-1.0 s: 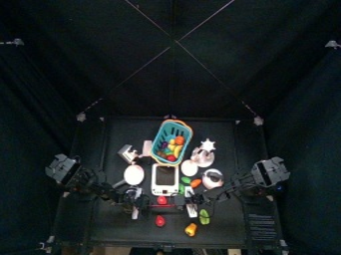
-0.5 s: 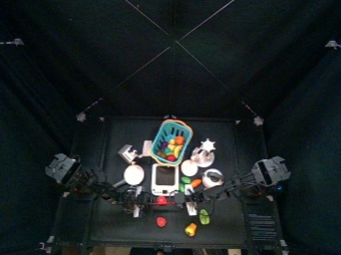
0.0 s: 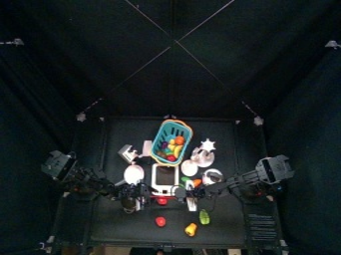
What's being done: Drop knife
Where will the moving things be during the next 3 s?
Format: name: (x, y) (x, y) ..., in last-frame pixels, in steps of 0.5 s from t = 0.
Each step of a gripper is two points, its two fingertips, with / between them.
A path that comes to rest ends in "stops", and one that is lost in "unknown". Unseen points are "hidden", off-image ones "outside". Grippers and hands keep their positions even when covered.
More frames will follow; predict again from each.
red toy knife: (166, 198) (169, 193) (172, 183) (173, 177) stops
left gripper: (157, 202)/(156, 194) (148, 194)/(147, 179) (144, 190)/(143, 173) stops
right gripper: (174, 199)/(174, 196) (177, 194)/(177, 191) (179, 184)/(179, 182) (180, 179)/(180, 176) (180, 179)/(180, 175) (179, 182)/(181, 172) (178, 182)/(181, 170)

